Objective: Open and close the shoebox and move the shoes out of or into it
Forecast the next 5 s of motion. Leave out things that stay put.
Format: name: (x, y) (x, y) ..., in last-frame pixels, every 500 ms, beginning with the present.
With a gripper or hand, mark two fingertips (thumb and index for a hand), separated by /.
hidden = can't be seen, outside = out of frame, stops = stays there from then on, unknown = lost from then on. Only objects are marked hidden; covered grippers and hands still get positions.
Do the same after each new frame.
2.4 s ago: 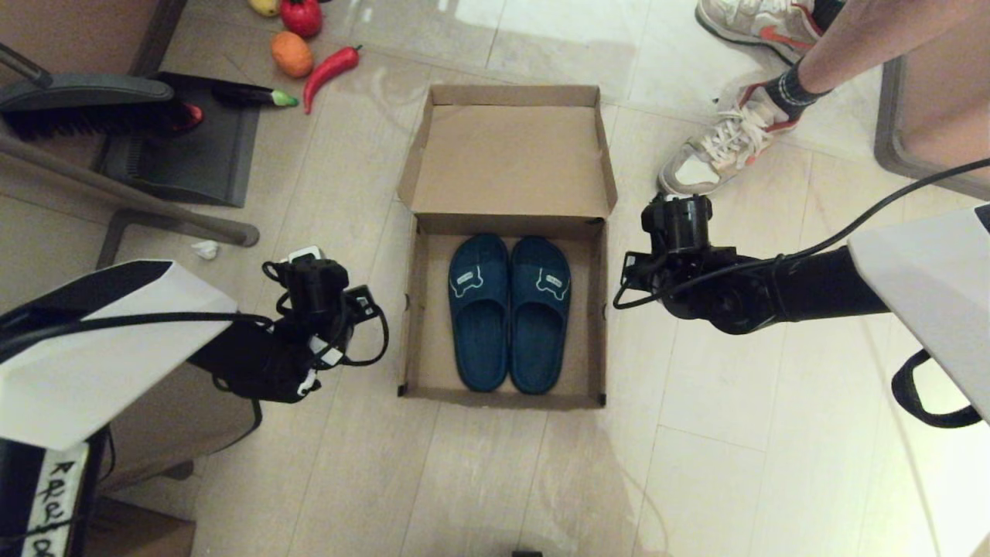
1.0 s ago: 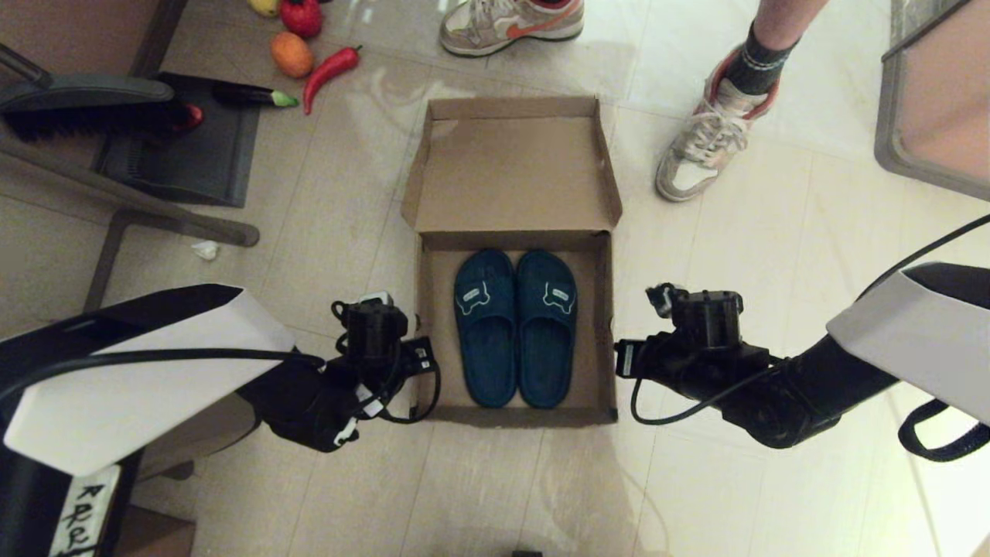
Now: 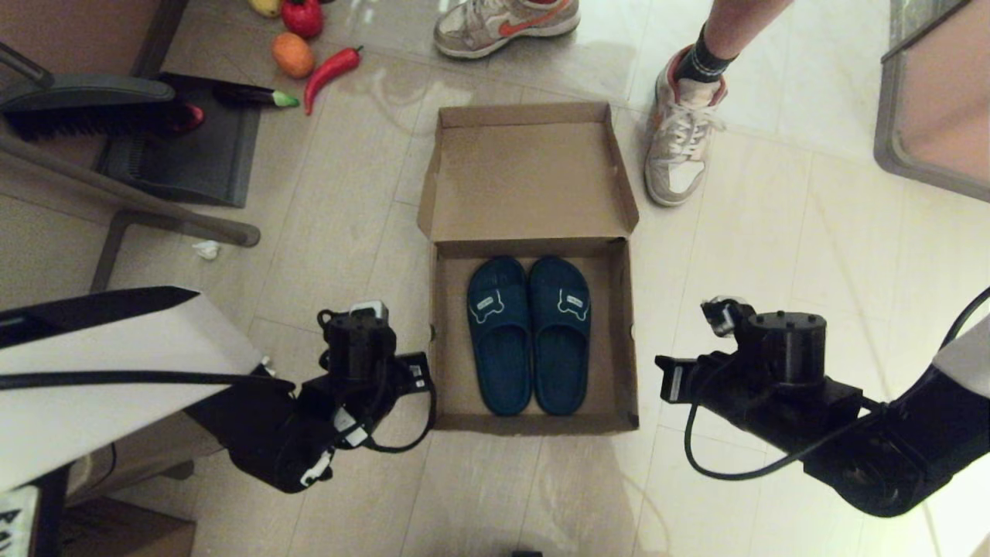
cardboard shoebox: (529, 269) (529, 269) (528, 274) (534, 290) (546, 308) stops
blue slipper: (500, 336) (500, 336) (497, 339) (498, 351) (508, 365) stops
blue slipper: (560, 336) (560, 336) (558, 340) (558, 356) (568, 372) stops
white crumpled tissue: hidden hidden hidden (291, 13) (283, 20) (297, 30) (329, 34) (288, 9) (334, 11) (314, 8) (306, 17)
red bell pepper: (302, 15) (302, 15) (302, 17) (303, 19) (313, 23) (345, 23) (379, 3) (359, 14) (337, 14) (317, 1) (314, 0)
human hand: outside outside outside outside (302, 26)/(283, 12) (311, 35)/(294, 22) (322, 23)/(306, 20) outside (339, 8)/(322, 2) (332, 5)/(294, 3) (326, 22)/(306, 29)
robot's left gripper: (403, 361)/(405, 361) (386, 302)/(388, 302) (402, 299)/(404, 298) (412, 311)/(413, 311) (416, 342)/(418, 342) (420, 353)/(422, 352) (407, 322)/(409, 322) (426, 297)/(428, 297) (434, 317)/(436, 317) (430, 340)/(432, 340) (437, 355)/(439, 355)
robot's right gripper: (659, 358)/(661, 358) (657, 306)/(658, 306) (636, 309)/(637, 309) (625, 352)/(626, 353) (647, 373)/(649, 373) (666, 368)/(668, 369) (659, 337)/(660, 337) (645, 334)/(647, 335) (643, 341)/(644, 341) (643, 358)/(645, 358) (643, 364)/(644, 364)

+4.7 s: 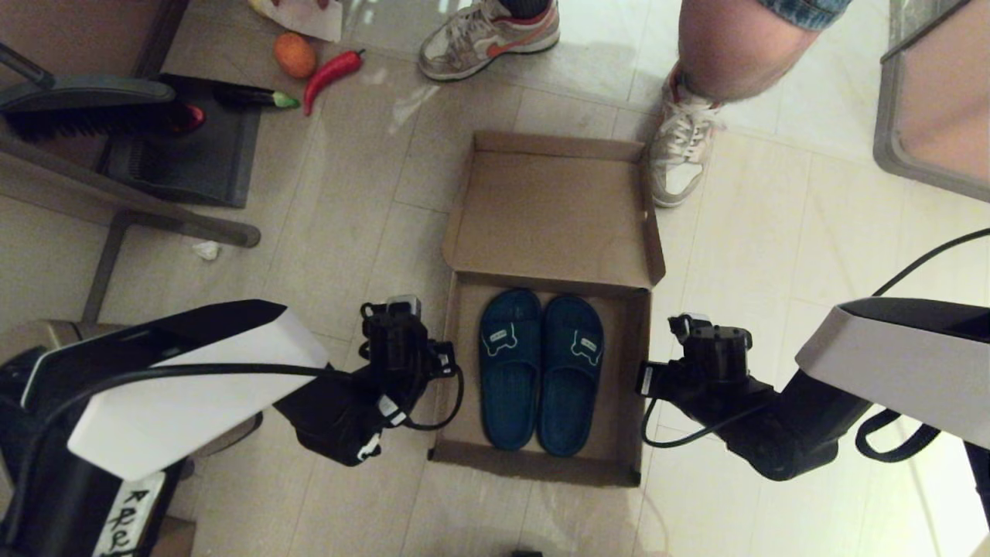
white crumpled tissue: (306, 14) (306, 19) hidden hidden (266, 345) (266, 345) hidden hidden hidden hidden hidden
human hand: (323, 6)/(278, 5) (326, 28)/(317, 39) outside outside outside outside outside outside outside outside outside
robot's left gripper: (432, 346)/(433, 346) (437, 360)/(439, 360) (444, 371)/(446, 371) (457, 397)/(459, 397) (434, 387)/(436, 387) (393, 319)/(395, 319) (397, 291)/(398, 291) (397, 295)/(398, 295) (406, 296)/(408, 296) (415, 290)/(417, 290) (439, 289)/(440, 289)
robot's right gripper: (645, 362)/(647, 362) (640, 366)/(642, 366) (645, 382)/(647, 382) (658, 398)/(660, 399) (686, 379)/(688, 379) (696, 320)/(698, 321) (685, 291)/(686, 292) (681, 258)/(681, 259) (675, 253)/(675, 254) (662, 248)/(662, 250) (655, 241)/(655, 242)

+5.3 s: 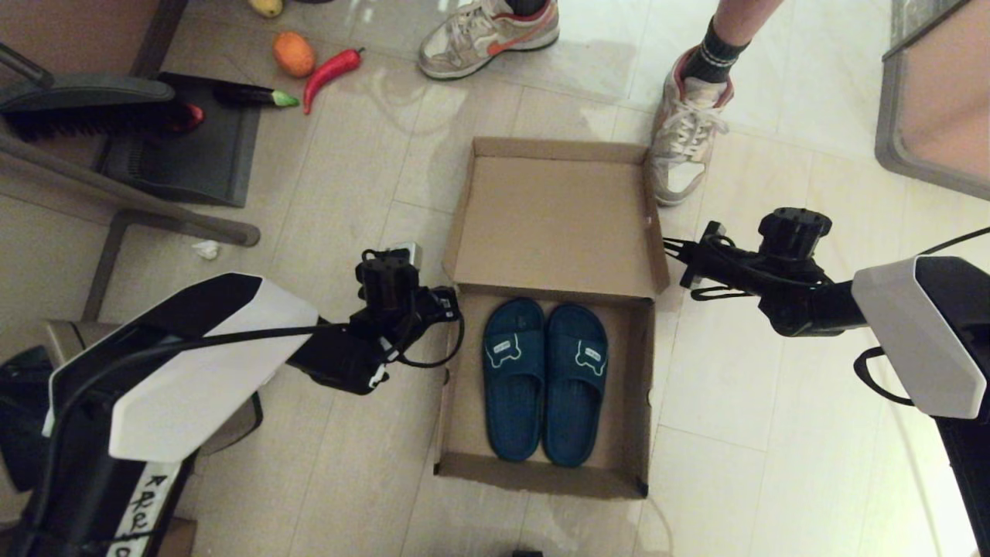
cardboard shoebox: (552, 319) (551, 319) (551, 319) (559, 303) (567, 288) (574, 280) (583, 276) (592, 277) (589, 270) (586, 256) (582, 270)
blue slipper: (515, 381) (515, 381) (515, 381) (522, 381) (527, 382) (527, 382) (526, 382) (523, 381) (516, 374) (503, 364) (500, 366)
robot's left gripper: (444, 294)/(446, 294) (451, 299)/(452, 299) (454, 302)/(455, 302) (461, 306)/(463, 306) (463, 307)/(464, 307) (462, 306)/(464, 306) (462, 301)/(464, 301) (464, 290)/(465, 290) (455, 285)/(457, 285) (442, 275)/(444, 275) (430, 298)/(432, 298)
robot's right gripper: (658, 236)/(657, 238) (654, 240)/(653, 242) (647, 241)/(647, 242) (638, 237)/(638, 239) (640, 229)/(640, 231) (654, 223)/(653, 225) (663, 216)/(662, 218) (673, 208)/(672, 211) (680, 196)/(680, 199) (688, 191)/(688, 194) (688, 187)/(687, 189)

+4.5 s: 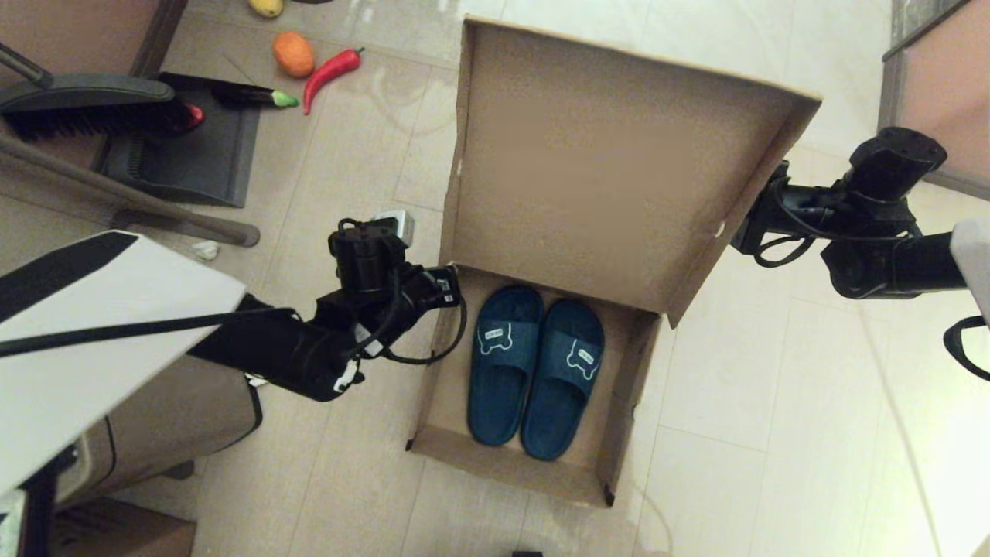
cardboard shoebox: (586, 255) (582, 269) (582, 278) (579, 290) (564, 343) (541, 378) (526, 385) (526, 385) (544, 388) (570, 393) (572, 393)
robot's left gripper: (443, 274)/(445, 274) (431, 297)/(433, 297) (411, 264)/(413, 264) (281, 144)/(284, 144) (302, 93)/(304, 92) (416, 141)/(418, 140) (421, 284)/(423, 284) (393, 342)/(394, 342) (431, 385)/(433, 385) (420, 359)/(422, 359) (289, 374)/(291, 374)
robot's right gripper: (688, 192)/(687, 194) (688, 187)/(687, 189) (685, 190)/(684, 193) (696, 200)/(695, 203) (724, 263)/(723, 267) (752, 375)/(751, 379) (719, 263)/(718, 266) (702, 295)/(702, 296) (708, 336)/(710, 337) (721, 353)/(723, 354) (717, 352)/(720, 352)

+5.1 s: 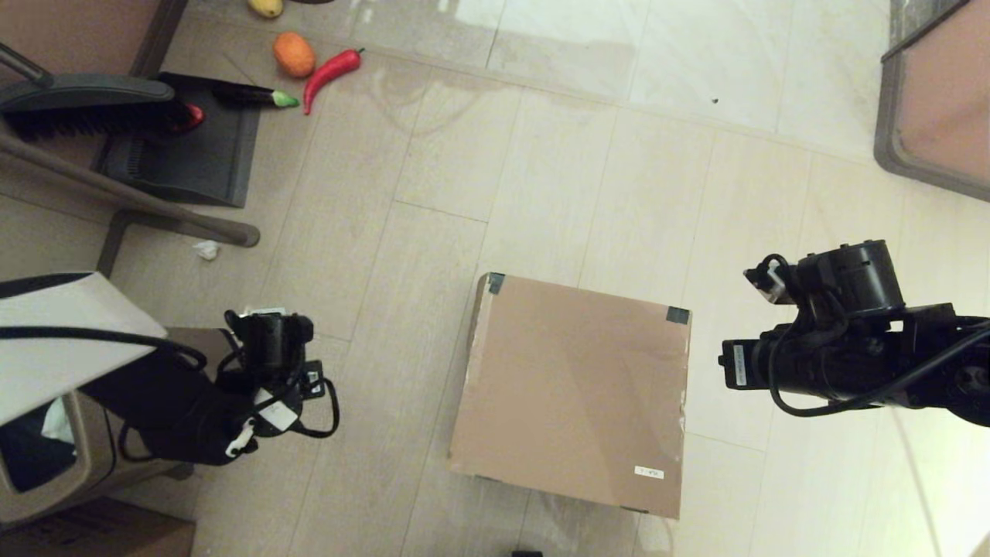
white crumpled tissue: hidden hidden (266, 345) (266, 345) (266, 345) (266, 345) (266, 345) (267, 337) (270, 289) (178, 280) (51, 288)
robot's left gripper: (279, 380)/(281, 380) (252, 366)/(264, 363) (214, 353)/(261, 342) (204, 361)/(263, 346) (209, 361)/(272, 346) (223, 352)/(284, 336) (232, 349)/(289, 333) (255, 348)/(273, 342) (261, 309)/(263, 309) (186, 270)/(189, 270) (1, 330)/(6, 329)
robot's right gripper: (719, 353)/(722, 353) (728, 364)/(731, 364) (726, 376)/(728, 376) (716, 361)/(718, 361) (728, 373)/(730, 373) (743, 382)/(745, 382) (755, 386)/(758, 386) stops

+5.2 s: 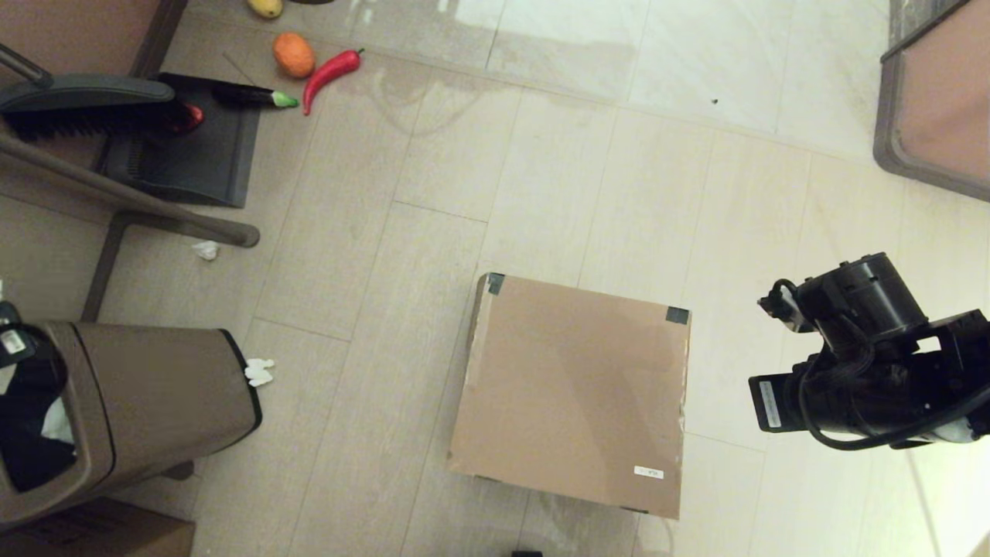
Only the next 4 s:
white crumpled tissue: (0, 291) hidden hidden hidden (57, 418) (57, 427) stops
robot's left gripper: outside outside outside outside outside (74, 376)/(178, 356) (271, 329)/(351, 325) (352, 325)/(374, 324) (377, 340)/(379, 340)

